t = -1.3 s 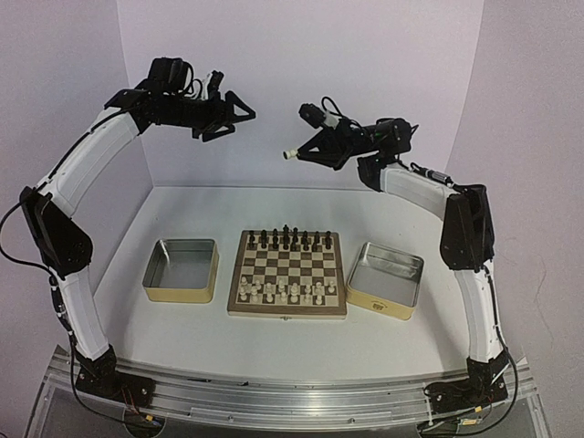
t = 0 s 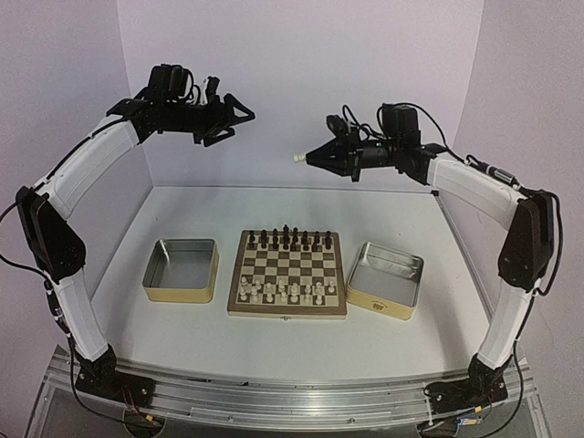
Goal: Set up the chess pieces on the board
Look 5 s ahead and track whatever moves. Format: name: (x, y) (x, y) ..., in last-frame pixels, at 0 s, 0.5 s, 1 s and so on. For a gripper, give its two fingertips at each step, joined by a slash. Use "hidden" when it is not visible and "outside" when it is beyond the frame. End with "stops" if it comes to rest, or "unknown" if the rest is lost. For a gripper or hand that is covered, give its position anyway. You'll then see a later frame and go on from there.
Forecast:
white chess rook: (301, 158) (322, 203) (331, 266) (335, 292) (334, 293) (332, 296) stops
robot's left gripper: (235, 132)/(253, 116) (233, 131)/(252, 116) (232, 135)/(251, 121) (230, 145)/(250, 131) stops
robot's right gripper: (308, 159)/(308, 160) (329, 203)/(330, 203) (336, 263)/(338, 263) (338, 291)/(339, 290) (337, 292)/(338, 291) (333, 294)/(335, 294) (332, 297)/(334, 296) (333, 299)/(335, 299) (329, 300)/(339, 297) (326, 299)/(341, 294) (318, 210)/(353, 203)

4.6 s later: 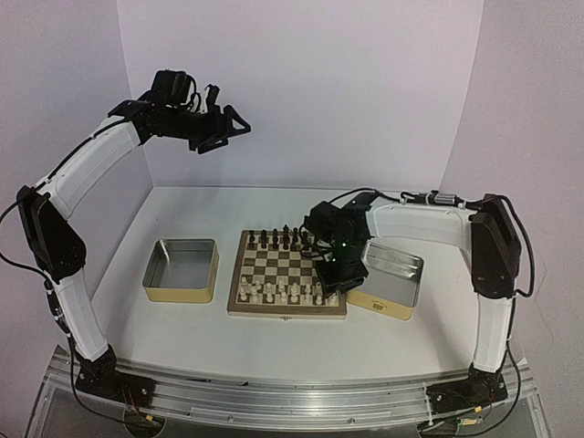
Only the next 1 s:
robot's right gripper: (325, 296)/(341, 291) (322, 197)/(358, 190) (378, 176)/(412, 176)

